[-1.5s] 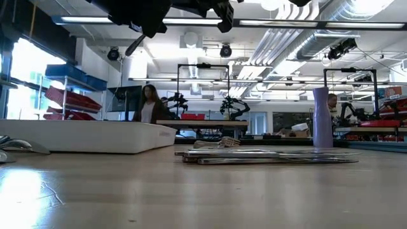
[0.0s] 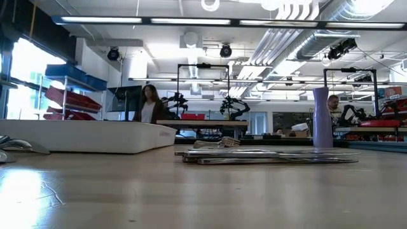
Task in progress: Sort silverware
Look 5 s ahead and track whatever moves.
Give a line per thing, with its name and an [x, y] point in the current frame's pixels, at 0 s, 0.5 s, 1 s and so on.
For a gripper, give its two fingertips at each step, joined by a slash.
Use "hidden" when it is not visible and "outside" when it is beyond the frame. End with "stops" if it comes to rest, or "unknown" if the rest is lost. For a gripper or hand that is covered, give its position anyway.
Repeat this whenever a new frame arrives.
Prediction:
robot's left gripper: outside outside outside outside outside [96, 10]/[95, 7] [104, 17]/[104, 15] [104, 36]/[104, 35] [112, 31]/[112, 30] [114, 36]/[114, 34] [115, 45]/[115, 44]
robot's right gripper: outside outside outside outside outside [165, 43]/[165, 43] [151, 69]/[151, 69] [200, 105]/[201, 104] [208, 126]/[206, 123] [212, 143]/[209, 141] [211, 139]/[209, 138]

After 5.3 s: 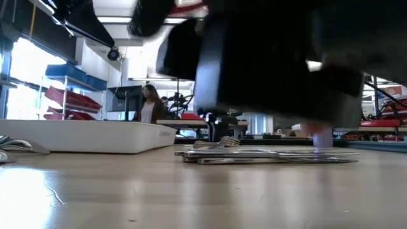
silver fork: [215, 142] [215, 141] [181, 122] [179, 131] [180, 132] [180, 132] [182, 127] [189, 39] hidden hidden [173, 2]
robot's left gripper: [115, 45]/[115, 44] [115, 45]/[116, 43] [112, 45]/[111, 43] [109, 41]/[108, 39] [109, 41]/[108, 39] [109, 41]/[109, 39] [109, 41]/[109, 38] [110, 40]/[110, 38] outside outside outside
robot's right gripper: [213, 145]/[211, 144] [213, 146]/[213, 146] [191, 111]/[191, 111] [166, 98]/[166, 98] [195, 110]/[195, 110] [187, 132]/[186, 130] [178, 132]/[178, 132] [172, 10]/[172, 10] outside outside outside

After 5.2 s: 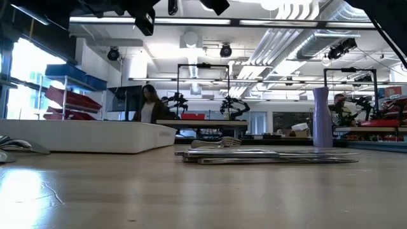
silver fork: [173, 2] [173, 4] [173, 4] [170, 5] [168, 41] [166, 70] hidden hidden hidden hidden hidden
robot's left gripper: outside outside outside outside [176, 53]/[176, 53] [161, 85]/[161, 85] [158, 117]/[158, 117] [154, 126]/[159, 122] [147, 89]/[151, 82] [139, 77]/[142, 70] [139, 78]/[142, 71]
robot's right gripper: outside outside outside outside outside outside outside outside [219, 78]/[215, 82] [226, 129]/[223, 127] [204, 127]/[202, 125]

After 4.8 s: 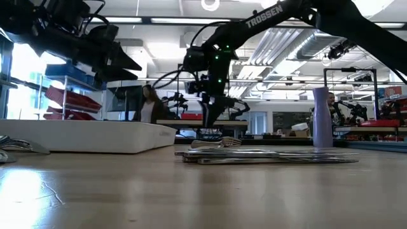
silver fork: [217, 144] [217, 144] [217, 144] [217, 144] [217, 144] [216, 144] [216, 144] [214, 138] [211, 127] [208, 117] [202, 112]
robot's left gripper: [139, 77]/[142, 71] [138, 79]/[142, 72] [138, 79]/[142, 72] [137, 81]/[141, 75] [137, 81]/[141, 75] [137, 81]/[141, 75] [137, 81]/[141, 74] [137, 82]/[141, 75] [142, 76]/[144, 70] [172, 82]/[173, 77] [200, 109]/[204, 105]
robot's right gripper: [206, 127]/[204, 126] [210, 128]/[206, 126] [220, 136]/[211, 134] [226, 143]/[222, 142] [225, 134]/[225, 134] [220, 125]/[220, 125] [231, 142]/[231, 142] [241, 148]/[236, 147] [229, 125]/[229, 125] [215, 82]/[215, 82] [203, 74]/[203, 74]

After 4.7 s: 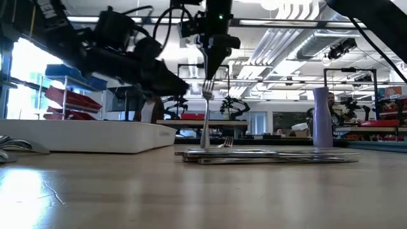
silver fork: [207, 113] [199, 111] [191, 108] [184, 100] [171, 96] [157, 106] [156, 116] hidden hidden hidden hidden
robot's left gripper: [188, 93]/[190, 88] [206, 114]/[210, 111] [202, 116]/[202, 116] [195, 110]/[195, 110] [175, 91]/[175, 91] [165, 114]/[165, 114] [159, 127]/[162, 125] [154, 109]/[158, 106] [153, 93]/[157, 89] stops
robot's right gripper: [209, 79]/[209, 79] [201, 72]/[201, 72] [202, 72]/[202, 72] [210, 61]/[206, 59] outside [251, 11]/[249, 11] [248, 40]/[247, 40] [225, 86]/[229, 87] [220, 129]/[229, 132] [219, 146]/[230, 147] [218, 148]/[225, 148]

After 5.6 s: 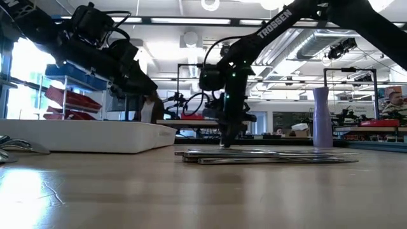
silver fork: [222, 146] [224, 145] [224, 146] [210, 134] [183, 95] [156, 47] [151, 35] [148, 35] hidden hidden hidden
robot's left gripper: [154, 93]/[158, 89] [154, 93]/[158, 89] [154, 93]/[157, 89] [153, 94]/[157, 89] [153, 94]/[157, 89] [168, 55]/[167, 47] [168, 35]/[168, 30] [167, 46]/[167, 45] [166, 54]/[166, 54] [163, 69]/[163, 69] [140, 105]/[139, 104]
robot's right gripper: [227, 147]/[227, 147] [219, 140]/[230, 141] [218, 147]/[227, 148] [210, 145]/[210, 145] [187, 103]/[187, 103] [142, 19]/[142, 19] [141, 16]/[141, 16] [150, 34]/[150, 34] [168, 61]/[168, 62] [196, 87]/[199, 88] [204, 89]/[206, 90]

